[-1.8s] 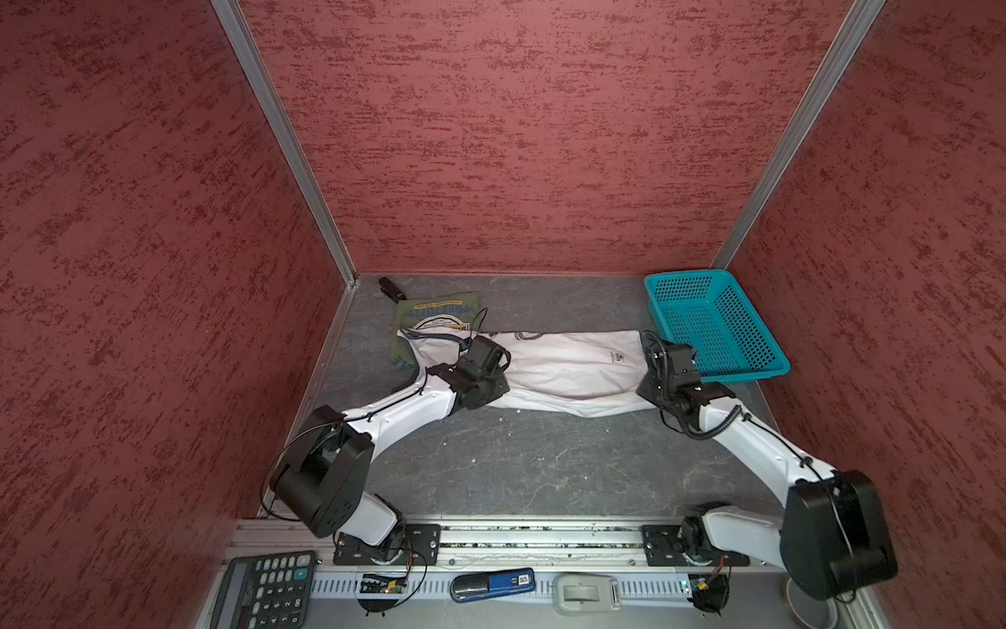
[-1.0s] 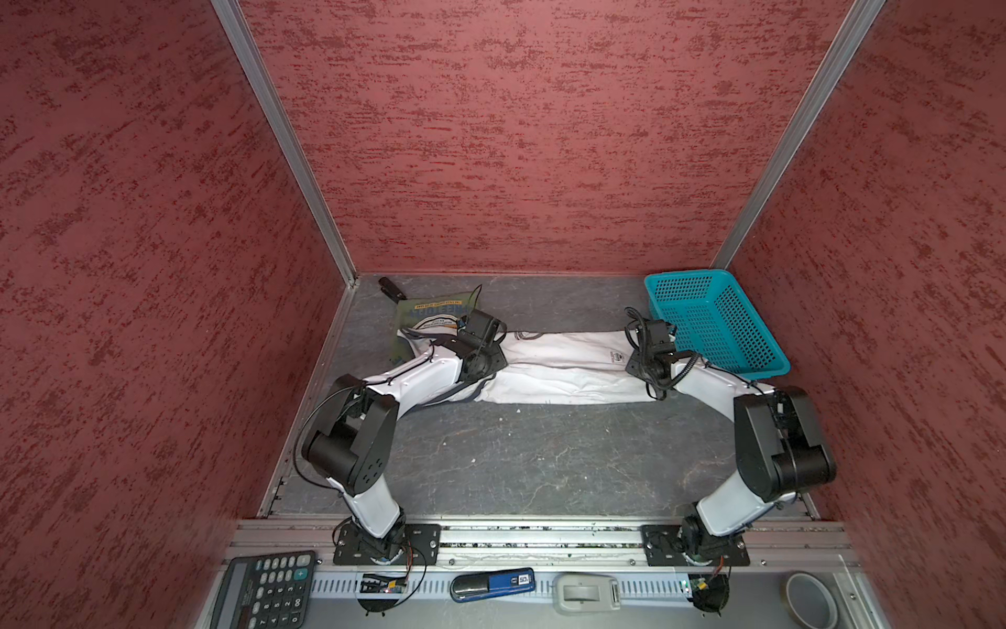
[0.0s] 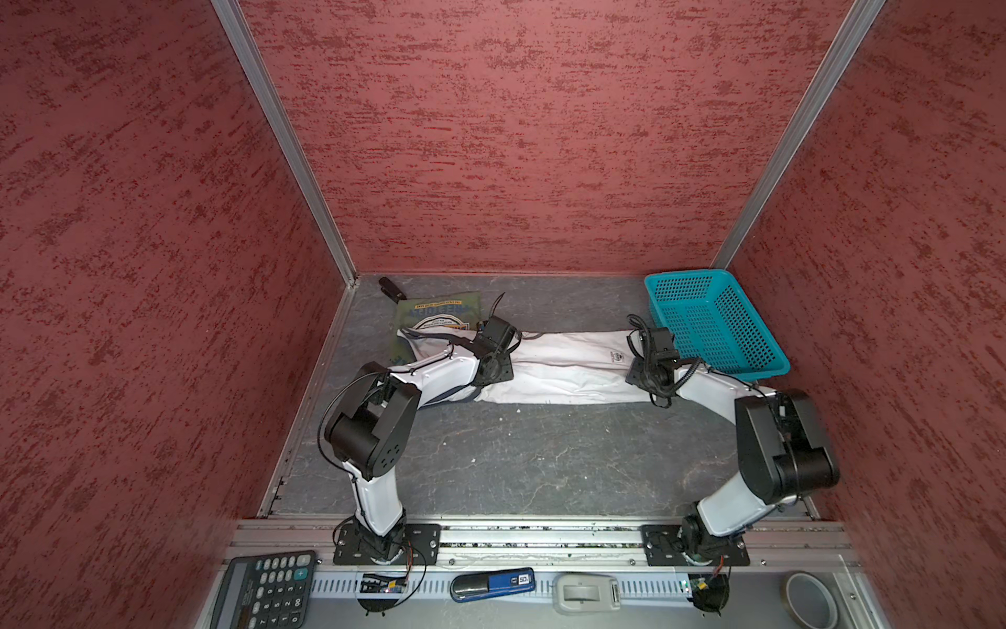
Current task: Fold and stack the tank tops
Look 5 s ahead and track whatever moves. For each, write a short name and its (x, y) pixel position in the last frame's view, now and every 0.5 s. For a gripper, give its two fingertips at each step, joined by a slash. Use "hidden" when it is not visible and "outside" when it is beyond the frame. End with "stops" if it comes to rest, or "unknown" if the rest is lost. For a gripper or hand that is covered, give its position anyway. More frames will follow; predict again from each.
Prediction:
robot's left gripper: (488, 374)/(506, 371) (490, 364)/(498, 362) (493, 365)/(493, 365) (488, 374)/(489, 374) (488, 370)/(493, 369) (491, 367)/(509, 364) (496, 382)/(515, 380) (498, 399)/(517, 397) (507, 407)/(529, 406) (403, 428)/(421, 411) (405, 421)/(413, 409)
robot's right gripper: (633, 374)/(652, 382) (631, 368)/(644, 373) (648, 367)/(648, 367) (650, 375)/(651, 375) (646, 373)/(657, 378) (642, 349)/(663, 356) (593, 378)/(610, 382) (621, 373)/(638, 378) (635, 374)/(656, 380) (630, 381)/(651, 387) (625, 381)/(646, 388)

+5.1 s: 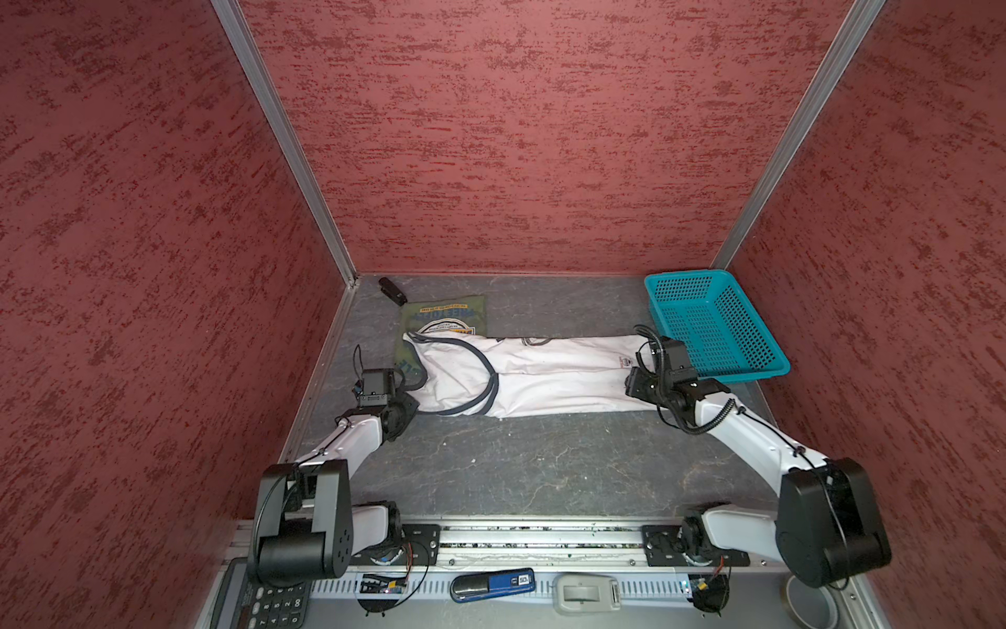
robot's left gripper: (407, 415)/(411, 408) (409, 390)/(410, 389) (411, 386)/(412, 385) (406, 394)/(407, 392) (406, 397)/(407, 395) (401, 399)/(404, 394) (395, 399)/(410, 383) (413, 425)/(423, 413) (408, 399)/(415, 391) (404, 386)/(412, 378) (405, 384)/(406, 382)
robot's right gripper: (625, 381)/(646, 388) (624, 395)/(646, 401) (555, 380)/(574, 377) (484, 381)/(501, 372) (500, 372)/(501, 372) (501, 359)/(502, 359) stops

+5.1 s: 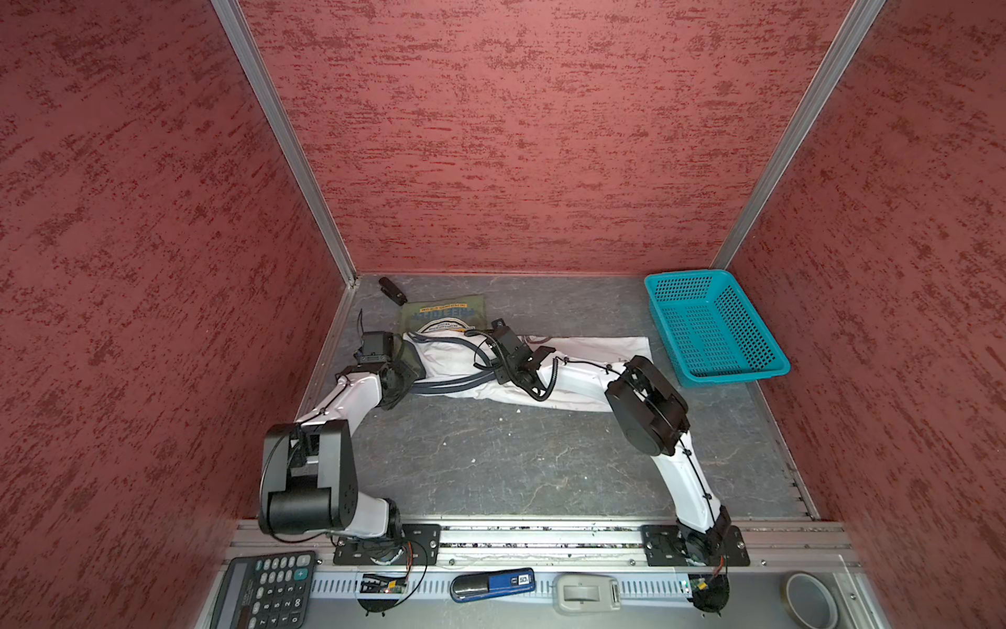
white tank top with navy trim: (538, 371) (533, 374) (533, 374) (533, 374) (535, 374) (538, 374) (546, 375) (556, 378) (568, 382) (562, 383) (557, 392)
robot's left gripper: (404, 387)/(405, 386) (397, 409)/(398, 408) (383, 405)/(400, 387) (384, 421)/(404, 399) (404, 395)/(420, 379) (420, 382)/(422, 379) (440, 325)/(441, 324) (518, 251)/(519, 251) (501, 260)/(502, 259) (501, 280)/(509, 277) (482, 281)/(513, 272)
robot's right gripper: (506, 360)/(509, 359) (495, 366)/(505, 361) (488, 355)/(517, 343) (526, 343)/(555, 335) (555, 369)/(586, 363) (586, 373)/(618, 376) (597, 391)/(627, 398) (577, 419)/(607, 426) (575, 442)/(606, 450) (593, 442)/(624, 449) (576, 439)/(608, 443)

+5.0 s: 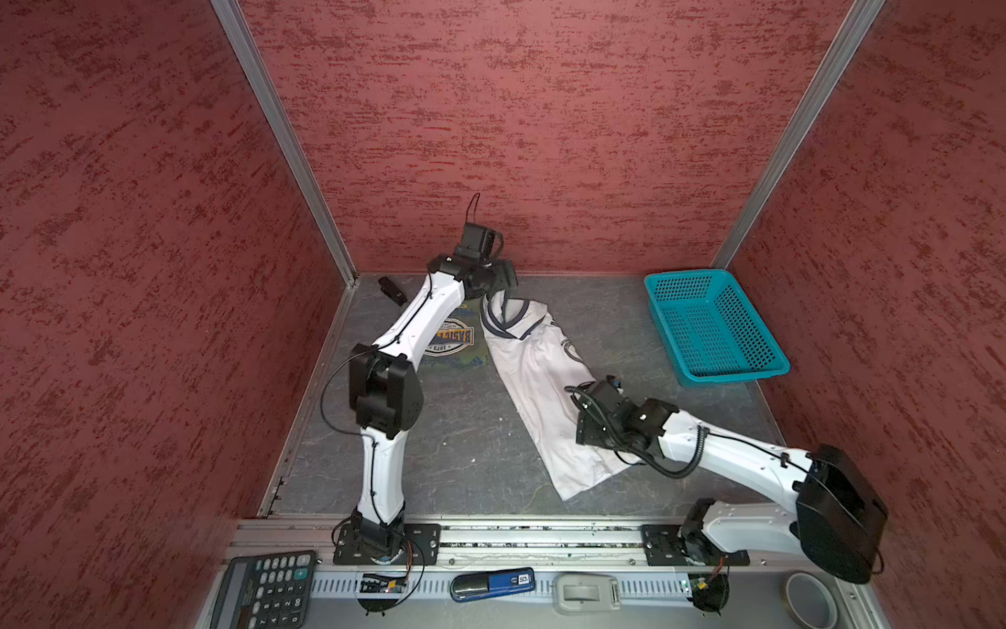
white tank top with navy trim: (556, 393) (562, 398) (553, 403) (546, 403) (539, 404) (535, 405) (530, 407) (520, 410) stops
robot's left gripper: (483, 287)/(514, 278) (512, 399)/(540, 394) (509, 389)/(537, 386) (502, 387)/(532, 383) (500, 431)/(529, 425) (500, 434)/(528, 428) (490, 441)/(519, 435) (467, 445)/(496, 438) stops
robot's right gripper: (578, 432)/(609, 437) (589, 416)/(616, 420) (554, 457)/(579, 457) (572, 388)/(604, 391) (548, 339)/(579, 334) (533, 329)/(563, 319) (576, 292)/(603, 287) (586, 283)/(613, 280) (568, 300)/(590, 297) (541, 297)/(561, 295) (548, 308)/(560, 308)

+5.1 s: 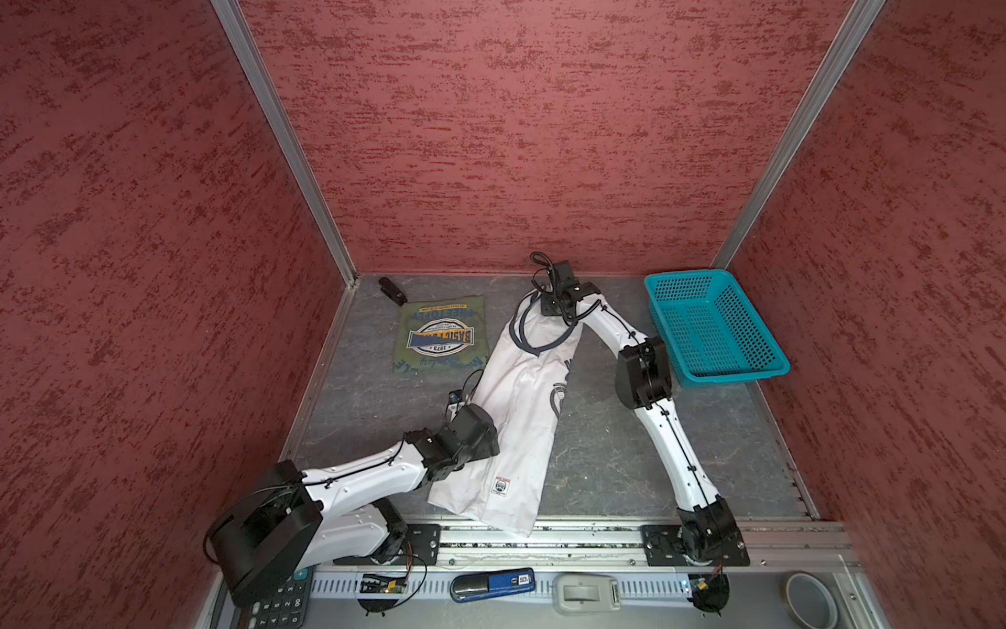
white tank top with navy trim: (514, 412) (517, 408) (518, 407) (519, 407) (527, 404) (541, 396) (547, 393) stops
robot's left gripper: (466, 446)/(496, 439) (469, 445)/(499, 439) (476, 448)/(507, 443) (477, 444)/(508, 442) (491, 440)/(521, 439) (518, 432)/(548, 431) (496, 444)/(529, 440) (477, 494)/(507, 487) (499, 496)/(519, 490) (512, 503)/(513, 503) (534, 456)/(534, 456)
robot's right gripper: (548, 305)/(560, 305) (564, 289)/(580, 293) (566, 262)/(588, 267) (561, 343)/(579, 346) (555, 327)/(569, 328) (558, 305)/(574, 307) (579, 321)/(602, 325) (592, 455)/(610, 461) (595, 483)/(608, 490) (591, 493)/(592, 493) (589, 456)/(590, 456)

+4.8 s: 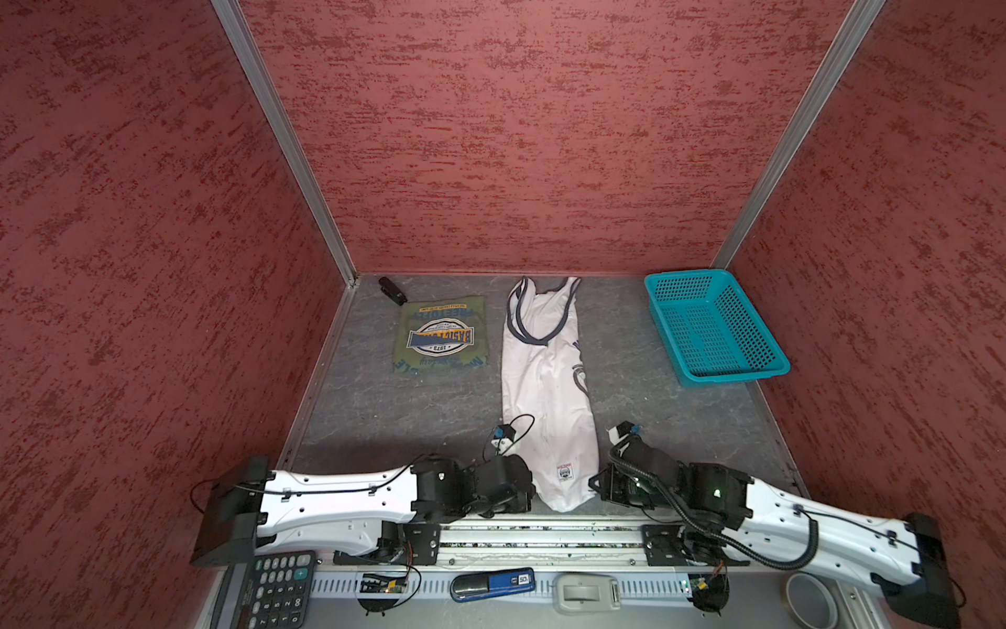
white tank top with navy trim: (547, 396) (547, 366) (548, 353) (549, 347) (549, 346) (549, 346) (549, 347) (553, 361) (562, 386) (563, 391) (559, 381)
robot's left gripper: (533, 491)/(533, 491) (517, 390)/(518, 390) (524, 343)/(525, 343) (515, 337)/(526, 331) (508, 384)/(532, 380) (499, 413)/(518, 405) (511, 408)/(520, 404) (529, 415)/(530, 415) (537, 442)/(538, 442) (523, 382)/(525, 381) (511, 343)/(522, 333)
robot's right gripper: (590, 485)/(591, 485) (588, 382)/(588, 382) (584, 343)/(585, 343) (572, 329)/(587, 333) (592, 374)/(614, 379) (591, 397)/(609, 404) (585, 392)/(593, 396) (596, 404)/(597, 404) (618, 411)/(618, 411) (607, 365)/(607, 365) (592, 325)/(601, 330)

